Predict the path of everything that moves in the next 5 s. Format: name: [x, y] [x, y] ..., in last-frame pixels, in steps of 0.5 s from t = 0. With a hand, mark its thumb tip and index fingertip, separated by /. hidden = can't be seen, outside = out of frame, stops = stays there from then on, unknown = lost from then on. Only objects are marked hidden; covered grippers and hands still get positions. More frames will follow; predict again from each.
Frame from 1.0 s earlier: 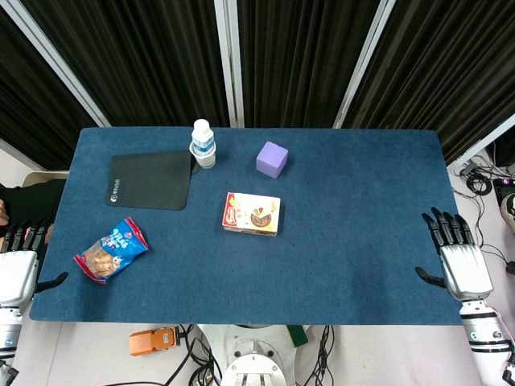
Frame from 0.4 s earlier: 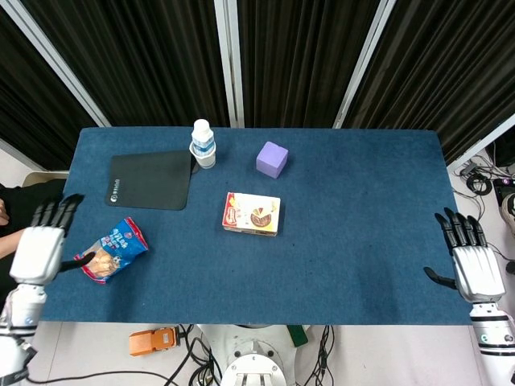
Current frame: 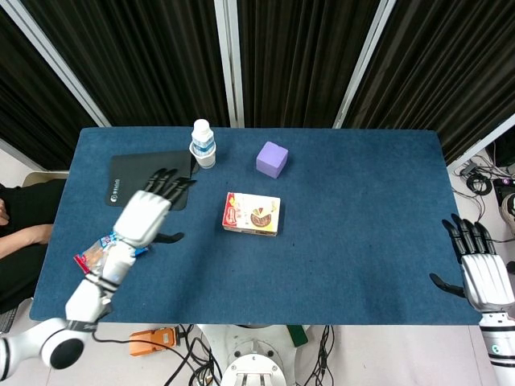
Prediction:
red and yellow snack box: [252, 214] [252, 214] [252, 214] [252, 214] [253, 210] [260, 204] [261, 207] [254, 206] [248, 201] [242, 200] [242, 200]
left robot hand: [183, 235]/[196, 181] [251, 224]/[261, 194] [268, 217]/[275, 190] [272, 220]/[280, 194] [272, 219]/[282, 190] [275, 217]/[274, 175] [268, 222]/[269, 177] [258, 222]/[259, 177] [249, 219]/[248, 169] [239, 220]/[243, 167] [235, 217]/[249, 164]
right robot hand: [430, 275]/[443, 220] [438, 280]/[452, 225] [440, 279]/[454, 224] [439, 278]/[452, 223] [436, 276]/[449, 222] [433, 277]/[445, 223] [432, 278]/[445, 223] [432, 278]/[446, 223] [430, 278]/[443, 223] [429, 278]/[442, 223] [426, 277]/[437, 223]

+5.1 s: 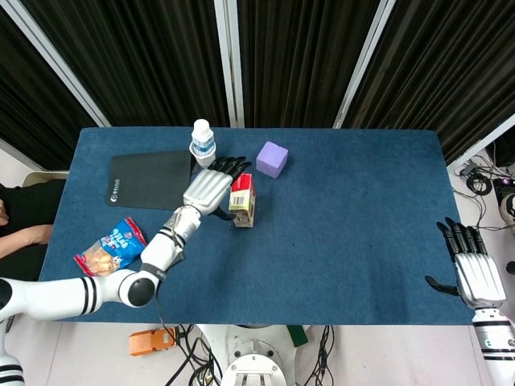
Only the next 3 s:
red and yellow snack box: [242, 200] [242, 200] [245, 200] [254, 201] [266, 206] [260, 213] [257, 214]
left robot hand: [235, 216]/[250, 163] [243, 219]/[256, 168] [246, 216]/[256, 169] [253, 213]/[258, 173] [257, 220]/[260, 177] [246, 227]/[249, 184] [227, 225]/[231, 173]
right robot hand: [426, 277]/[437, 223] [432, 279]/[445, 225] [435, 280]/[449, 226] [435, 280]/[449, 226] [433, 282]/[448, 228] [436, 282]/[451, 228] [437, 279]/[451, 225]

